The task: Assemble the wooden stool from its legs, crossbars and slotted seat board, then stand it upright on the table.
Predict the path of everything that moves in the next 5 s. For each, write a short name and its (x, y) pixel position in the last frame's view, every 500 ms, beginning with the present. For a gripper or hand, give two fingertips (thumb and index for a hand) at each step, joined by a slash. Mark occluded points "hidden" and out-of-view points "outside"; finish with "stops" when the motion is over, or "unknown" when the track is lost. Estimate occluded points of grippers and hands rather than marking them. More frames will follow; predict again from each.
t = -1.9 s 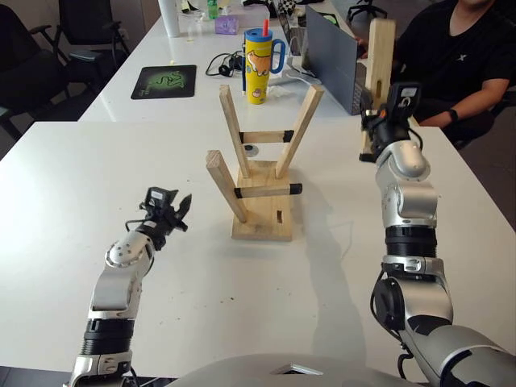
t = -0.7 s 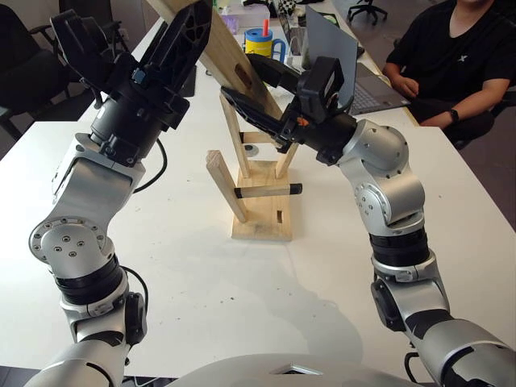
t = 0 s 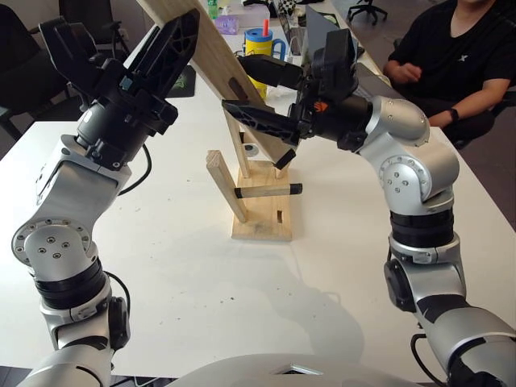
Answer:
wooden stool leg with slot: (219, 68) (243, 102) (256, 113) (268, 124) (281, 120) (326, 102) (331, 134) (327, 169) (328, 168) (323, 167) (328, 166)
wooden stool frame with seat board: (261, 171) (261, 171) (261, 171) (261, 171) (261, 171) (261, 171) (265, 170) (269, 168) (270, 168) (270, 167) (278, 166)
left gripper: (196, 10)/(165, 19) (239, 57)/(209, 52) (259, 73)/(230, 63) (278, 89)/(252, 74) (260, 93)/(240, 75) (196, 119)/(182, 113) (198, 135)/(186, 133) (214, 146)/(203, 145) (217, 145)/(206, 145) (218, 142)/(207, 142) (222, 141)/(211, 141)
right gripper: (223, 102)/(238, 59) (266, 3)/(278, 0) (250, 35)/(259, 21) (234, 66)/(239, 43) (255, 50)/(255, 37) (340, 23)/(353, 16) (354, 67)/(369, 65) (354, 117)/(367, 119) (359, 115)/(371, 120) (346, 111)/(361, 115) (347, 111)/(365, 116)
human hand on the left: (419, 71)/(417, 79) (442, 10)/(456, 6) outside outside outside outside outside (362, 59)/(356, 47) stops

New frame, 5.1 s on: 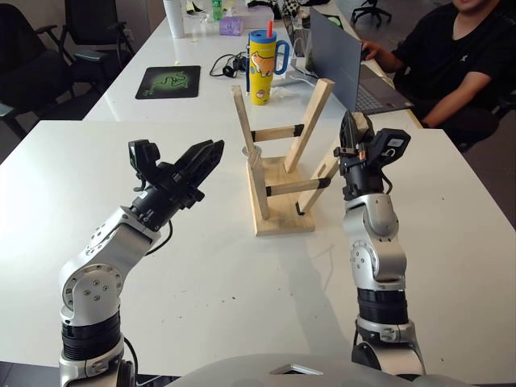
wooden stool leg with slot: (329, 166) (330, 167) (331, 166) (328, 169) (324, 170) (317, 167) (312, 169) (310, 165) (307, 163) (289, 162) (268, 161)
wooden stool frame with seat board: (280, 166) (282, 167) (282, 168) (277, 169) (269, 171) (263, 170) (259, 169) (258, 163) (256, 159) (245, 158) (231, 155)
left gripper: (223, 140)/(212, 140) (251, 137)/(237, 130) (273, 145)/(258, 136) (266, 151)/(251, 143) (256, 154)/(240, 147) (257, 151)/(241, 144) (256, 143)/(241, 137) (248, 134)/(233, 128) (242, 129)/(226, 124) (220, 100)/(204, 98) (192, 68)/(176, 71)
right gripper: (347, 111)/(366, 116) (349, 113)/(369, 118) (348, 112)/(368, 117) (343, 118)/(363, 123) (336, 124)/(357, 129) (320, 129)/(342, 131) (295, 153)/(317, 150) (309, 109)/(323, 107) (315, 78)/(328, 75) (297, 89)/(314, 85) (293, 81)/(302, 77)
human hand on the left: (365, 60)/(360, 48) (364, 60)/(359, 48) (362, 60)/(357, 48) (360, 66)/(354, 54) (358, 72)/(352, 61) (356, 71)/(351, 60) (353, 69)/(348, 58) (357, 63)/(352, 52) (359, 59)/(353, 48) stops

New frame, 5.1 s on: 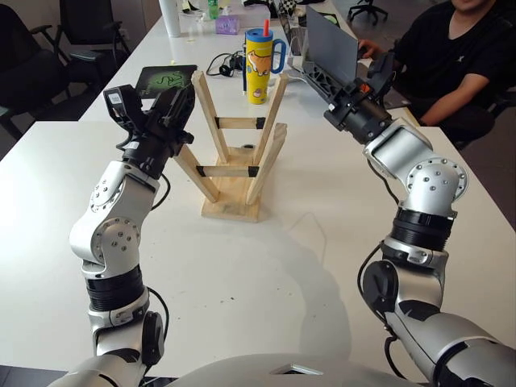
wooden stool leg with slot: (267, 163) (245, 173) (224, 178) (197, 184) (165, 188) (156, 190) (173, 190) (189, 190) (196, 190) (200, 189) (196, 190)
wooden stool frame with seat board: (229, 156) (219, 159) (216, 160) (211, 162) (207, 167) (210, 172) (224, 171) (238, 170) (244, 169) stops
left gripper: (192, 83)/(178, 86) (127, 114)/(112, 119) (131, 129)/(116, 134) (134, 139)/(119, 144) (141, 141)/(127, 145) (156, 155)/(142, 157) (173, 184)/(162, 184) (191, 213)/(182, 211) (196, 220)/(189, 217) stops
right gripper: (302, 67)/(310, 62) (253, 166)/(261, 147) (275, 120)/(289, 104) (277, 115)/(292, 98) (260, 165)/(267, 142) (264, 190)/(267, 171) (276, 200)/(280, 187) (287, 210)/(293, 204) (293, 213)/(298, 209) stops

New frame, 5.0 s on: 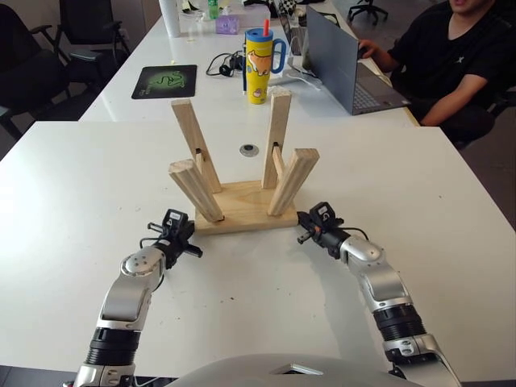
wooden stool leg with slot: (196, 190) (197, 165) (199, 141) (199, 131) (199, 131) (193, 120) (198, 139) (209, 174) stops
wooden stool frame with seat board: (244, 170) (243, 168) (242, 166) (241, 165) (241, 165) (236, 144) (239, 132) (247, 134) stops
left gripper: (197, 223)/(189, 220) (192, 208)/(185, 205) (187, 194)/(180, 191) (188, 199)/(182, 197) (192, 208)/(186, 207) (193, 195)/(186, 192) (187, 160)/(181, 157) (182, 133)/(176, 131) (181, 178)/(175, 177) (175, 199)/(171, 199) (176, 198)/(172, 199)
right gripper: (296, 214)/(301, 211) (298, 201)/(302, 197) (299, 187)/(304, 183) (298, 185)/(302, 181) (293, 195)/(298, 191) (296, 165)/(301, 162) (306, 128)/(312, 125) (315, 118)/(321, 114) (320, 165)/(326, 162) (327, 189)/(333, 188) (328, 190)/(333, 189)
human hand on the left: (362, 57)/(356, 46) (362, 57)/(356, 46) (361, 57)/(356, 46) (361, 57)/(356, 46) (362, 57)/(356, 46) (362, 57)/(356, 46) (362, 57)/(356, 46) (361, 57)/(356, 46) (361, 57)/(356, 46) (364, 55)/(355, 42) (348, 38)/(338, 26)

